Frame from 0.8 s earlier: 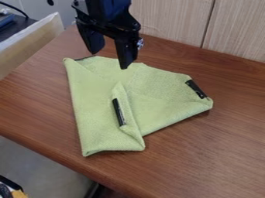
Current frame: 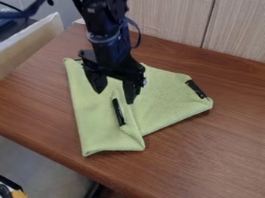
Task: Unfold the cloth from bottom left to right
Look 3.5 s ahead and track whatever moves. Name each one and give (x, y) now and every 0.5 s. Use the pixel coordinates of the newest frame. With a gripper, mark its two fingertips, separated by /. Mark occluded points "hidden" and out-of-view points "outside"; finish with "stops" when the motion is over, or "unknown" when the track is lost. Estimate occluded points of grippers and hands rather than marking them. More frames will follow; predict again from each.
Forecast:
green cloth with black tape: (128, 100) (128, 100) (130, 102) (130, 101) (127, 99) (120, 102) (113, 105) (108, 107)
black robot gripper: (99, 92)/(130, 103) (108, 106)/(131, 117) (118, 110)/(125, 113) (115, 97)/(120, 99) (84, 73)/(88, 74) (58, 88)/(69, 89) (32, 103)/(50, 103) (11, 115)/(35, 115)

